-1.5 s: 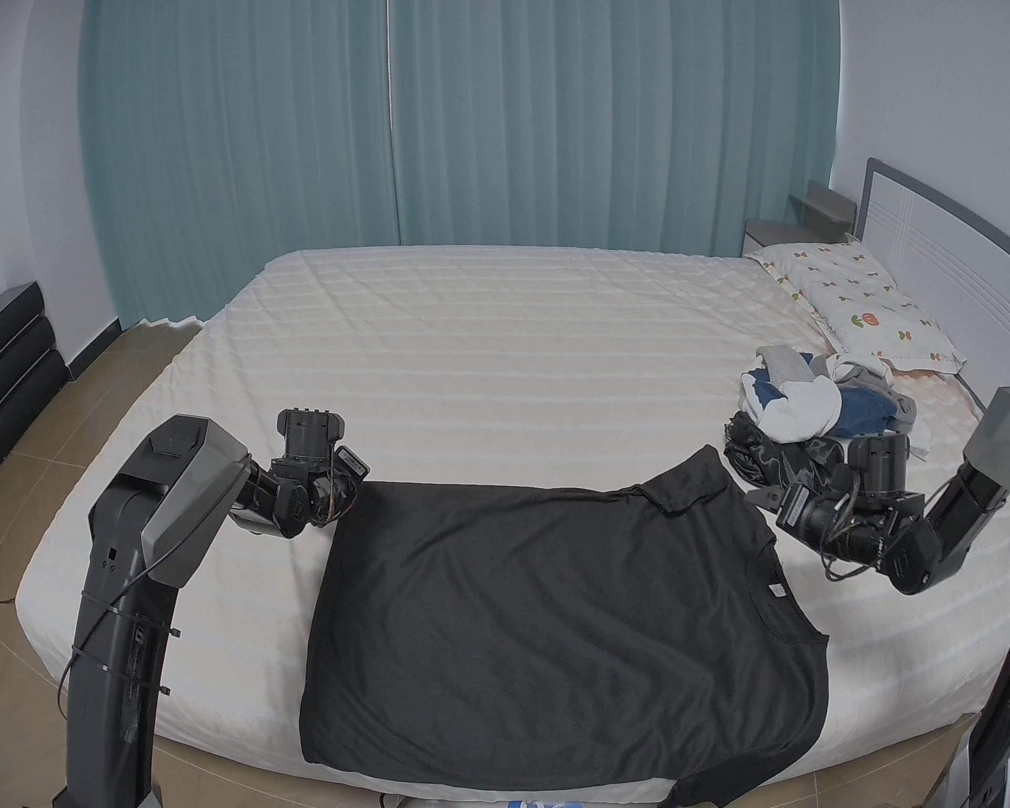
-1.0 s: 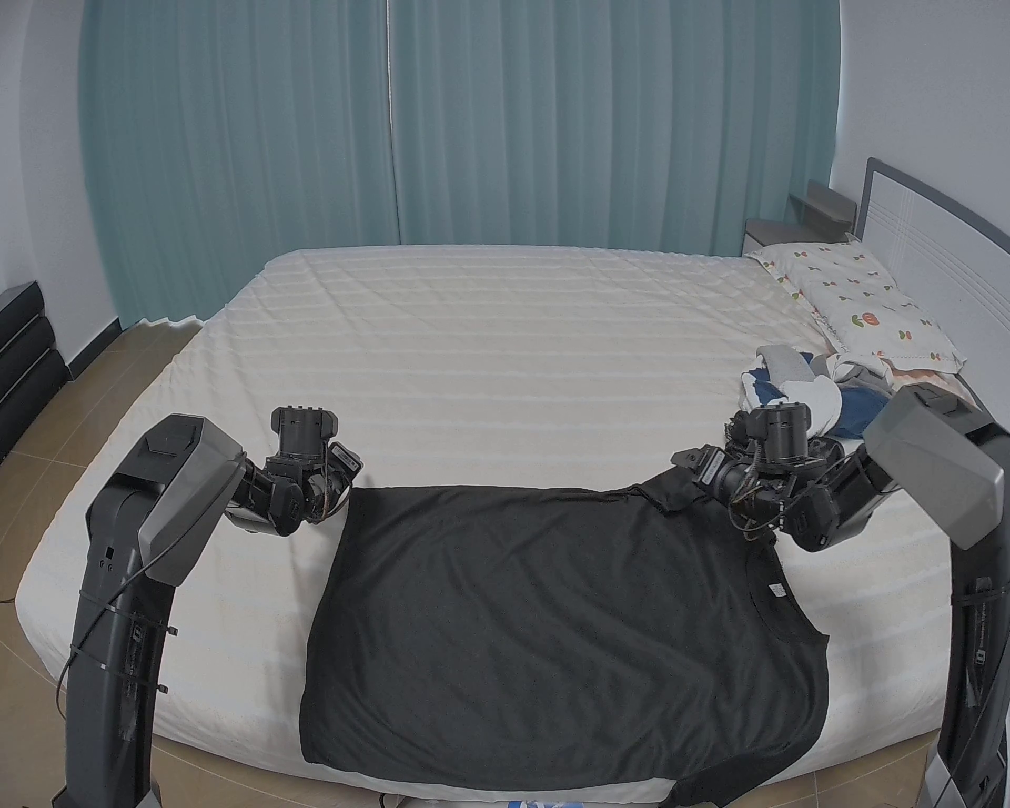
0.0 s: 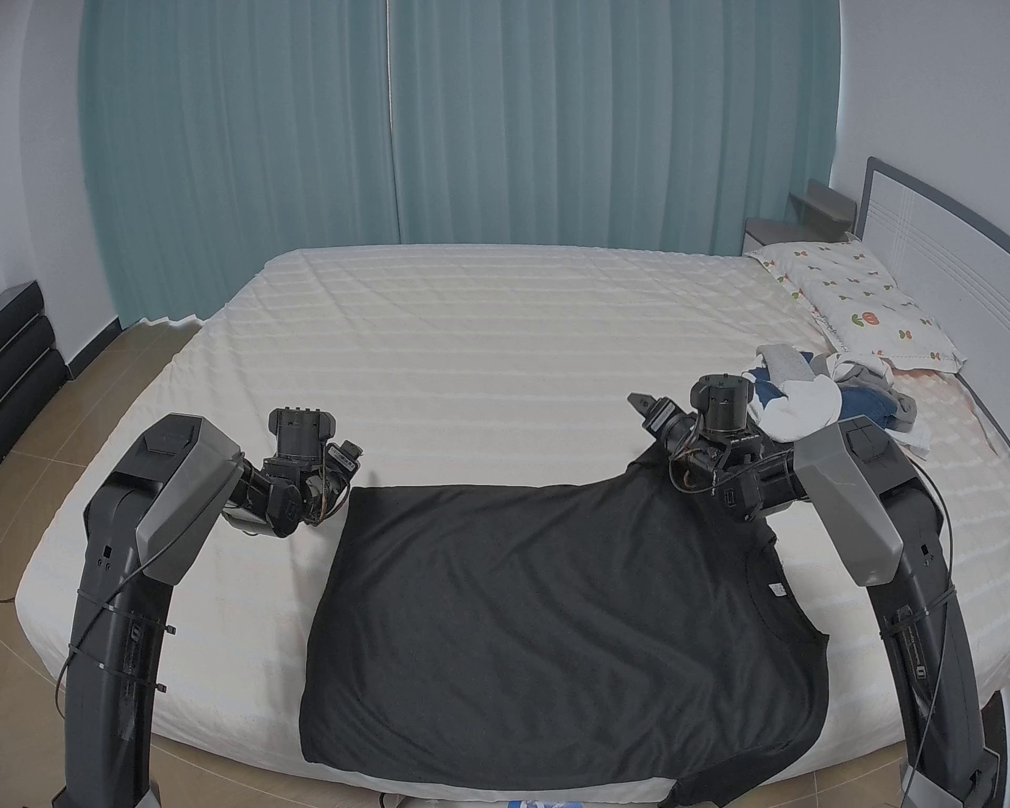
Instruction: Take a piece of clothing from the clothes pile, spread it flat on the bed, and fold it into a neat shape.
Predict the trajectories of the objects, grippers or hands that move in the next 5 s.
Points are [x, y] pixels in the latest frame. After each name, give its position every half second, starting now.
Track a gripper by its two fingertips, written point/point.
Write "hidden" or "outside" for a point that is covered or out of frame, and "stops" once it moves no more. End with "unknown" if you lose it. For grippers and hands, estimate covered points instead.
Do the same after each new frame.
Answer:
robot's right gripper: [637, 385]/[676, 423] [634, 400]/[682, 420] [637, 361]/[685, 380] [645, 385]/[694, 401] [665, 396]/[711, 416] [682, 419]/[727, 438] [686, 430]/[730, 450] [708, 446]/[713, 449] [724, 442]/[727, 443] [694, 436]/[734, 458] [699, 449]/[730, 466]

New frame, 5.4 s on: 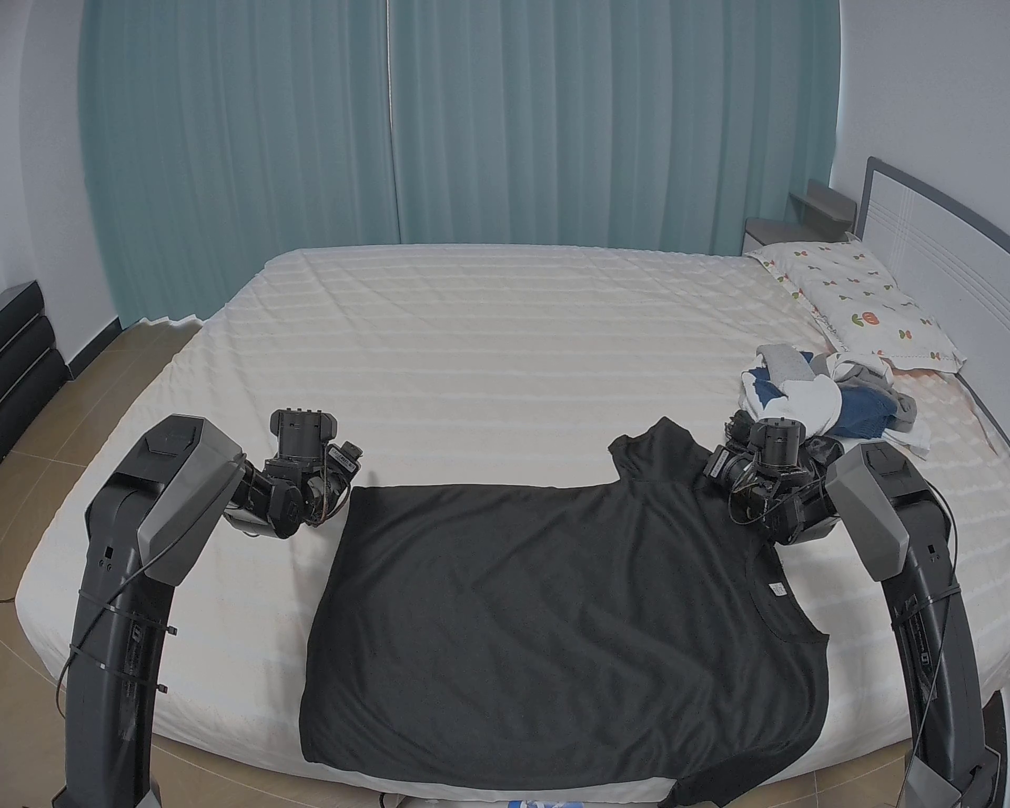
black T-shirt: [571, 628] [573, 627] [574, 627] [574, 625] [573, 622] [571, 619] [570, 617] [570, 621] [570, 623] [569, 619] [569, 597]
robot's left gripper: [325, 501]/[360, 453] [326, 500]/[361, 452] [338, 499]/[374, 452] [349, 512]/[389, 468] [365, 485]/[369, 481] [344, 467]/[346, 464] [334, 467]/[337, 465] [335, 473]/[345, 462] [319, 497]/[355, 452] [309, 496]/[345, 444] [304, 588]/[346, 533]
robot's right gripper: [717, 454]/[719, 455] [731, 451]/[733, 452] [734, 453]/[737, 454] [734, 452]/[736, 454] [729, 451]/[731, 452] [735, 434]/[737, 435] [731, 425]/[733, 426] [721, 429]/[731, 436] [713, 434]/[755, 460] [751, 479]/[795, 509] [783, 561]/[821, 590]

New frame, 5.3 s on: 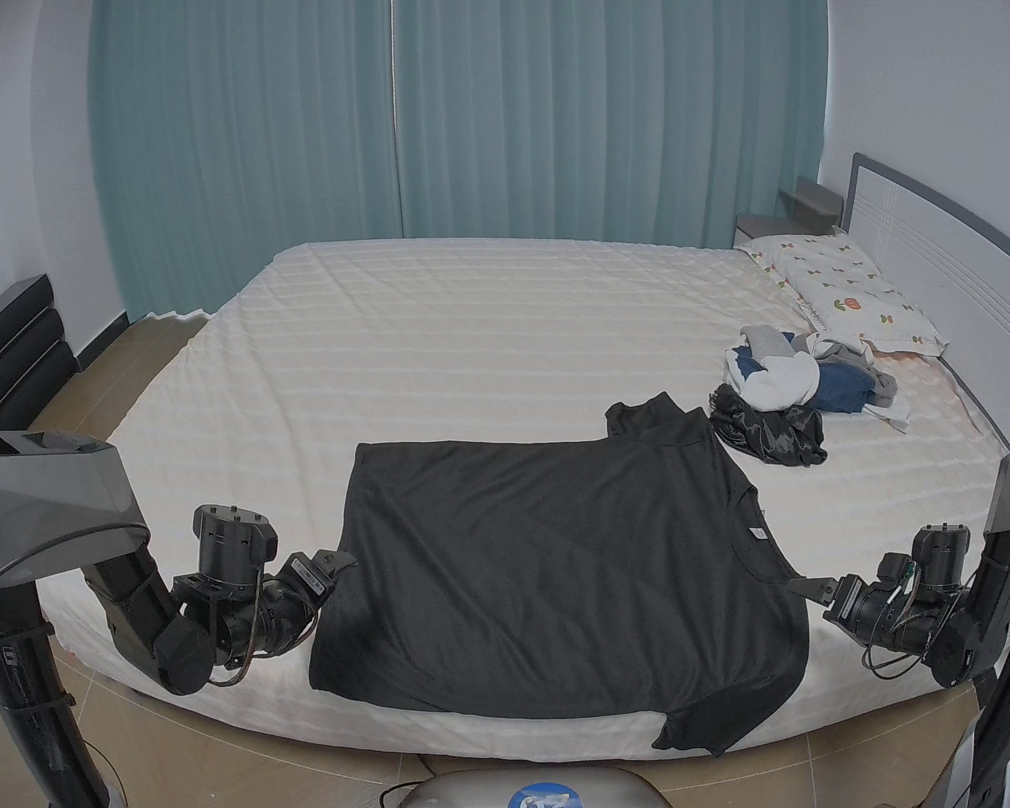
black T-shirt: [570, 573] [570, 568] [570, 568] [570, 568] [570, 568] [571, 567] [573, 563] [573, 562] [571, 552] stops
robot's left gripper: [308, 617]/[351, 563] [306, 656]/[364, 626] [310, 657]/[373, 646] [315, 663]/[375, 655] [330, 667]/[333, 666] [328, 640]/[332, 639] [326, 627]/[329, 625] stops
robot's right gripper: [792, 582]/[826, 611] [783, 613]/[818, 638] [779, 620]/[814, 645] [777, 618]/[812, 643] [778, 617]/[812, 642] [778, 601]/[812, 626] [784, 603]/[819, 625] [797, 599]/[799, 601] [797, 550]/[799, 551] [784, 544]/[817, 569] [778, 604]/[808, 624]

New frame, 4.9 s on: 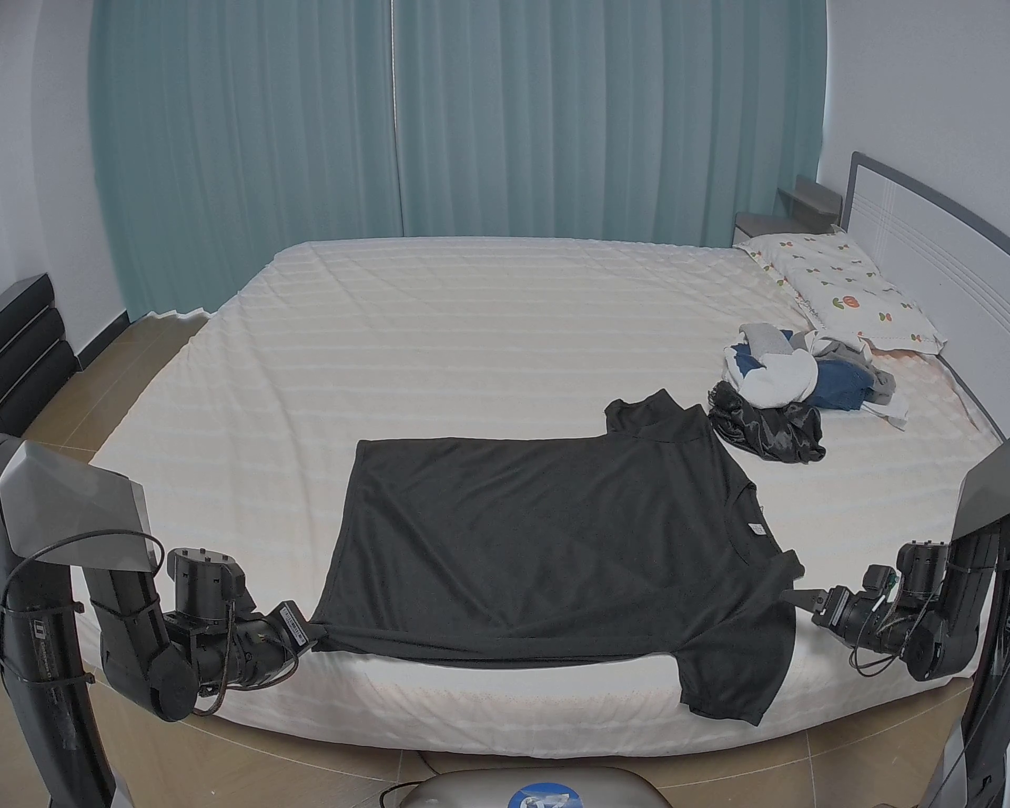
black T-shirt: [570, 551] [570, 551] [571, 552] [571, 557] [570, 562] [568, 567] [566, 577] [567, 574] [568, 560] [567, 554] [568, 546]
robot's left gripper: [321, 632]/[324, 629] [322, 632]/[324, 630] [321, 633]/[323, 631] [313, 634]/[315, 631] [296, 644]/[299, 643] [284, 657]/[287, 657] [276, 677]/[280, 677] [278, 662]/[282, 662] [290, 610]/[294, 609] [281, 633]/[285, 632] [287, 588]/[290, 586]
robot's right gripper: [783, 592]/[813, 615] [758, 629]/[790, 643] [789, 653]/[790, 653] [801, 653]/[803, 654] [803, 678]/[805, 678] [805, 688]/[807, 688] [804, 712]/[806, 711] [818, 687]/[820, 686] [818, 619]/[820, 619] [815, 595]/[817, 595] [820, 580]/[822, 580]

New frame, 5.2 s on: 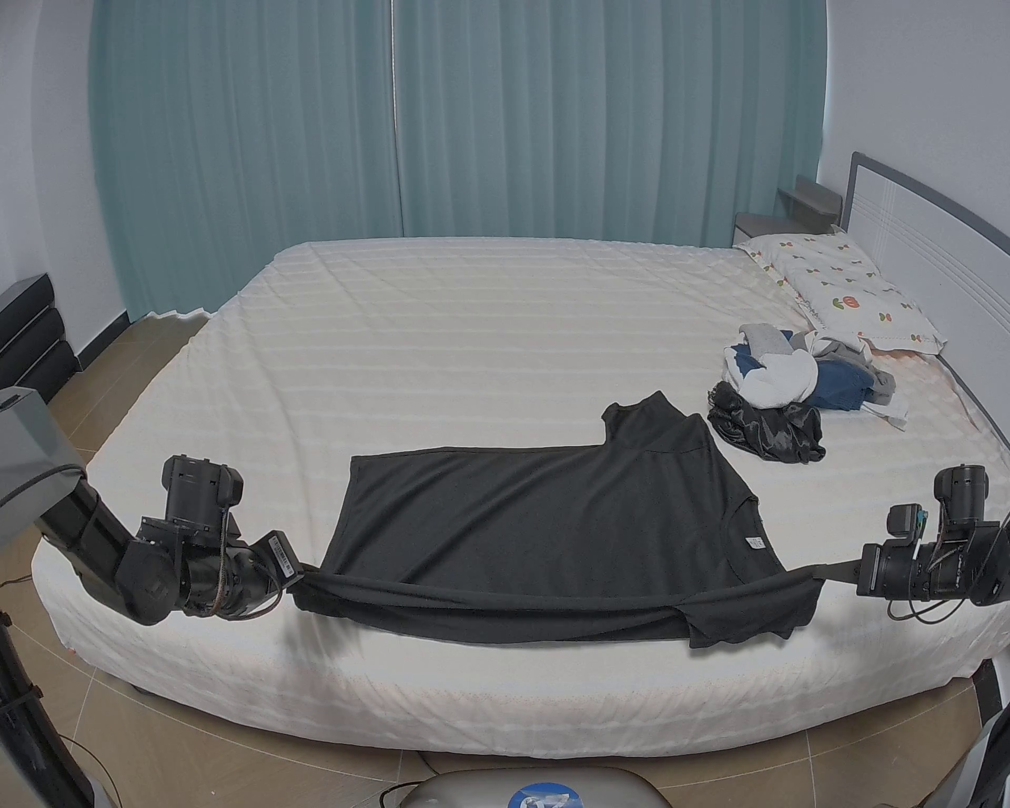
black T-shirt: [568, 543] [568, 539] [567, 536] [567, 533] [567, 533] [567, 546] [568, 558] stops
robot's left gripper: [296, 573]/[299, 571] [319, 551]/[321, 548] [330, 538]/[332, 535] [332, 535]/[334, 532] [317, 556]/[351, 505] [310, 567]/[346, 510] [317, 570]/[353, 510] [352, 582]/[394, 523] [329, 551]/[372, 493] [336, 538]/[377, 475] [379, 588]/[429, 531]
robot's right gripper: [818, 564]/[819, 565] [798, 540]/[800, 541] [777, 524]/[779, 526] [767, 516]/[769, 517] [748, 511]/[776, 530] [774, 515]/[805, 551] [781, 525]/[808, 570] [768, 536]/[796, 579] [767, 538]/[795, 580] stops

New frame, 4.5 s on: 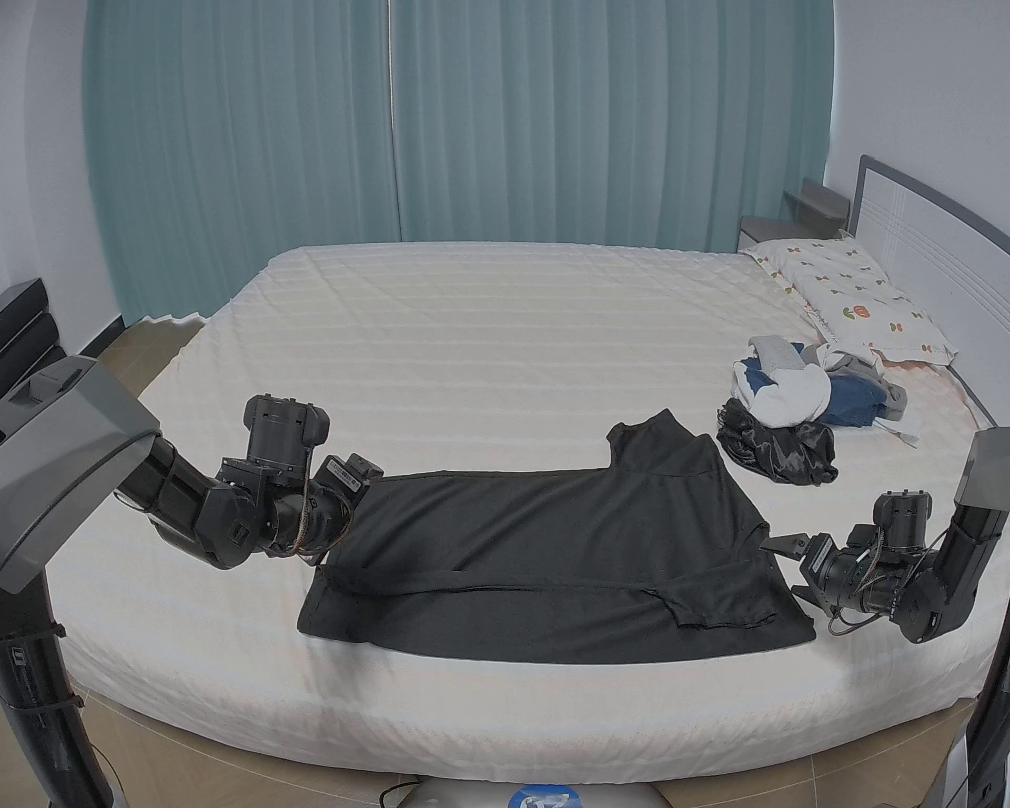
robot's left gripper: [336, 538]/[377, 475] [379, 588]/[429, 531] [386, 611]/[439, 560] [368, 573]/[416, 522] [320, 534]/[355, 477] [311, 530]/[339, 471] [316, 556]/[355, 506] [332, 549]/[350, 530] [332, 543]/[334, 540] stops
robot's right gripper: [766, 540]/[794, 583] [763, 543]/[792, 585] [764, 543]/[793, 586] [762, 543]/[791, 585] [761, 544]/[791, 586] [762, 543]/[791, 585] [760, 547]/[790, 588] [761, 545]/[791, 584] [749, 523]/[787, 550] [737, 540]/[775, 558] [742, 552]/[765, 563]

